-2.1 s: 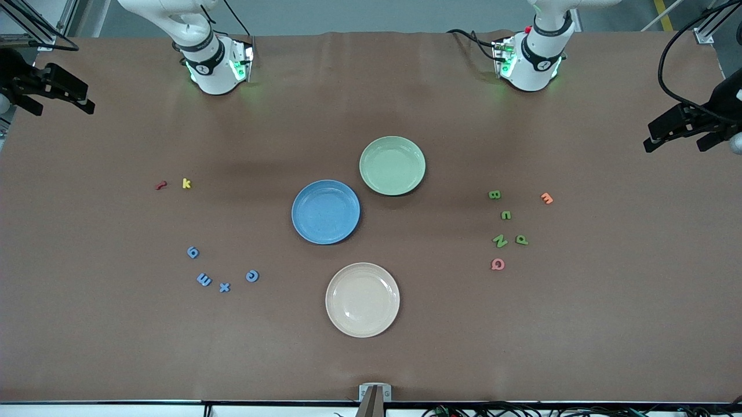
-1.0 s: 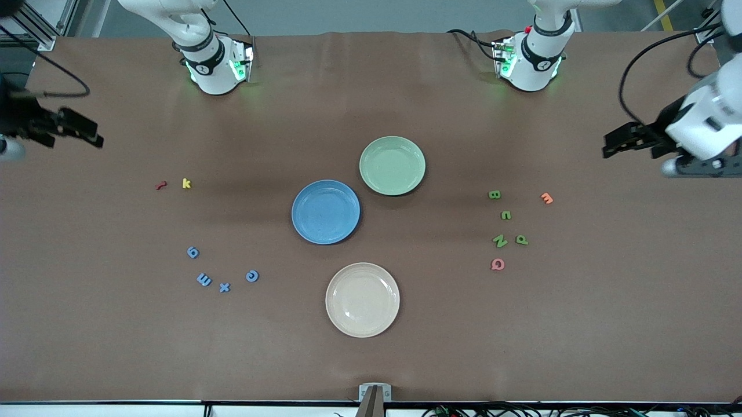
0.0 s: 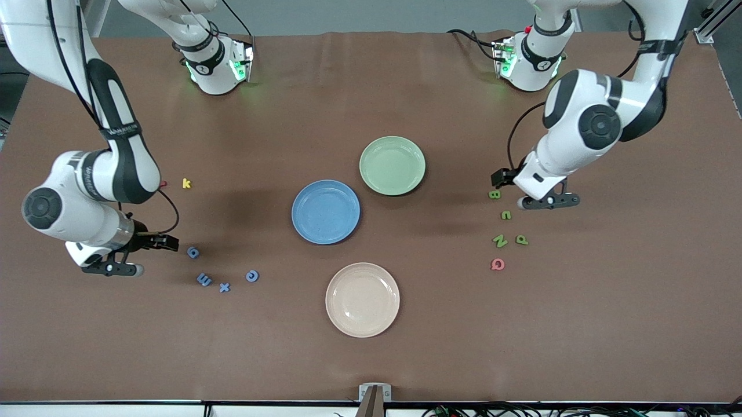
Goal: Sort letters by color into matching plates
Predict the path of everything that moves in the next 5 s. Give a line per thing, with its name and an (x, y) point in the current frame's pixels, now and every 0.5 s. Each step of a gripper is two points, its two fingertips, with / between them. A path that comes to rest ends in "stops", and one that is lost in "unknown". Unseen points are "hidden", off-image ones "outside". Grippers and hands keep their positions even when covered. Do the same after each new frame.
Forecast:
blue letter g: (192, 251) (192, 251) (192, 251) hidden hidden hidden hidden hidden (307, 220) stops
robot's left gripper: (497, 187)/(531, 184) (480, 192)/(510, 189) (476, 195)/(504, 192) (479, 195)/(506, 192) (480, 198)/(503, 195) (485, 199)/(498, 197) (486, 201)/(496, 199) (465, 190)/(475, 188) (425, 169)/(436, 166) (401, 153)/(411, 149) (397, 155)/(408, 151)
robot's right gripper: (149, 247)/(176, 248) (168, 251)/(193, 252) (177, 252)/(201, 253) (182, 253)/(198, 253) (194, 250)/(204, 250) (246, 231)/(256, 235) (299, 211)/(308, 216) (286, 208)/(311, 221) (217, 239)/(246, 245) (194, 261)/(219, 263) (189, 276)/(211, 276)

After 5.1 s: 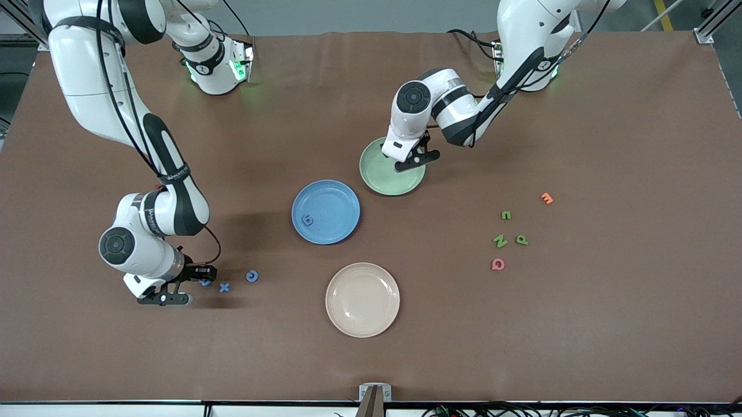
robot's left gripper: (395, 156)/(410, 151) (397, 168)/(424, 159) (426, 190)/(455, 183) (464, 207)/(495, 202) (487, 214)/(518, 210) (494, 220)/(521, 217) (497, 215)/(521, 213) (497, 218)/(517, 215) (500, 218)/(511, 216) (502, 219)/(510, 218) (487, 215)/(495, 213)
robot's right gripper: (190, 278)/(212, 278) (193, 283)/(213, 282) (204, 283)/(208, 283) (220, 275)/(220, 275) (215, 278)/(222, 278) (214, 281)/(237, 283) (216, 281)/(238, 283) (215, 283)/(237, 285) (221, 286)/(229, 287) (230, 279)/(238, 281) (273, 242)/(282, 245)

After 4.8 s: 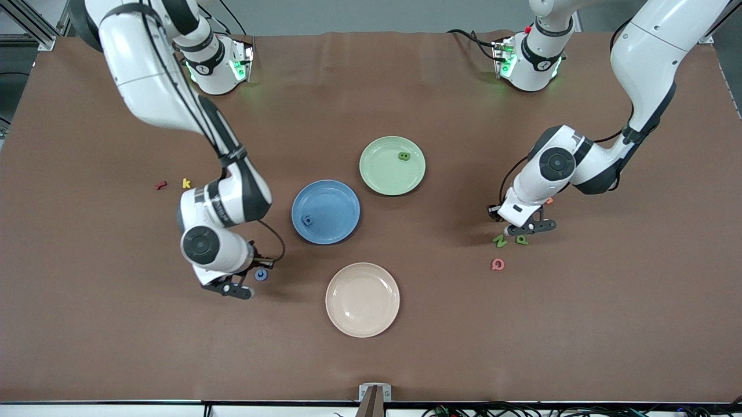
robot's left gripper: (498, 219)/(506, 218) (468, 205)/(476, 203) (410, 171)/(418, 169) (387, 160)/(395, 157) (380, 158)/(388, 156) (373, 162)/(397, 155) (402, 187)/(430, 179) (447, 210)/(478, 204) (475, 222)/(506, 217) (491, 232)/(521, 227) (488, 240)/(516, 235)
robot's right gripper: (254, 261)/(262, 263) (295, 213)/(304, 217) (309, 192)/(325, 199) (257, 227)/(287, 235) (245, 260)/(274, 266) (243, 270)/(272, 274) (245, 272)/(271, 275) (254, 275)/(268, 276) (258, 270)/(269, 272) (290, 235)/(301, 239) (318, 208)/(337, 216)

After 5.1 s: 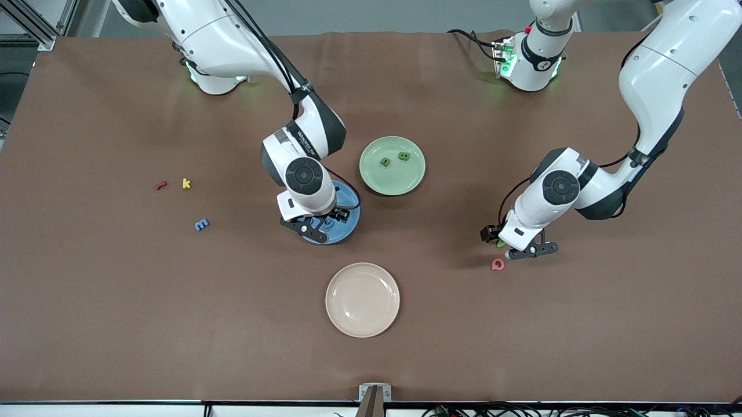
blue letter E: (202, 225) (202, 225) hidden hidden (202, 225) (202, 225) (202, 225) hidden hidden (318, 218) (318, 218)
robot's left gripper: (488, 240)/(516, 236) (487, 243)/(513, 239) (488, 244)/(511, 240) (493, 245)/(505, 243) (494, 246)/(504, 244) (476, 234)/(487, 232) (426, 204)/(438, 201) (394, 176)/(405, 173) (391, 178)/(402, 175) (389, 179)/(400, 176) (382, 183)/(408, 175)
robot's right gripper: (317, 207)/(339, 216) (256, 227)/(287, 234) (201, 233)/(229, 234) (184, 231)/(209, 230) (186, 226)/(209, 224) (189, 226)/(210, 225) (195, 226)/(208, 226) (251, 220)/(264, 223) (301, 209)/(319, 216) (279, 206)/(309, 217) (204, 210)/(242, 216)

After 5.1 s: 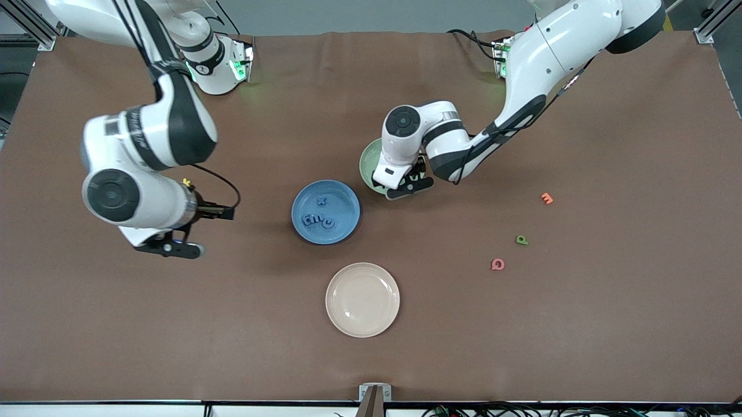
green letter p: (522, 240) (522, 240) (522, 240) hidden (522, 240) (522, 240) hidden hidden hidden (527, 211) (527, 211)
robot's left gripper: (384, 186)/(412, 177) (413, 203)/(442, 196) (458, 218)/(488, 214) (495, 225)/(526, 224) (506, 233)/(538, 233) (510, 238)/(540, 238) (510, 241)/(537, 241) (511, 244)/(533, 244) (514, 245)/(529, 245) stops
robot's right gripper: (187, 206)/(225, 212) (133, 183)/(176, 187) (69, 170)/(113, 173) (55, 171)/(101, 173) (48, 171)/(95, 173) (47, 153)/(92, 154) (46, 122)/(92, 123) (30, 110)/(77, 111) (24, 119)/(73, 120) (27, 126)/(75, 127) (33, 131)/(80, 132)

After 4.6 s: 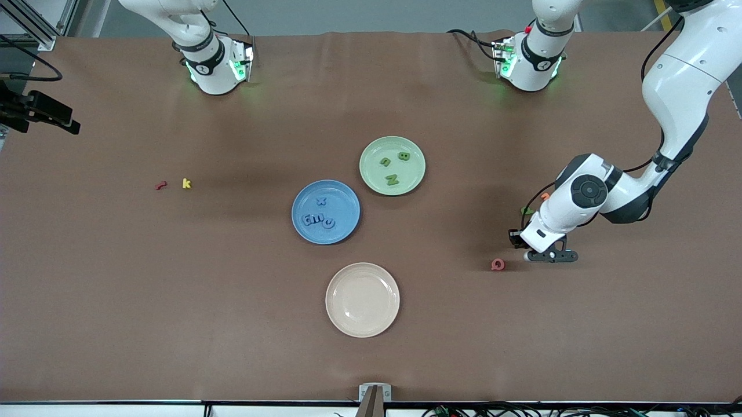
robot's left gripper: (517, 246)/(526, 246) (516, 245)/(528, 245) (518, 228)/(534, 228) (519, 220)/(535, 220) (516, 215)/(537, 216) (515, 212)/(536, 212) (517, 212)/(532, 212) (520, 212)/(531, 212) (519, 211)/(531, 212) (503, 202)/(516, 202) (437, 178)/(449, 175)

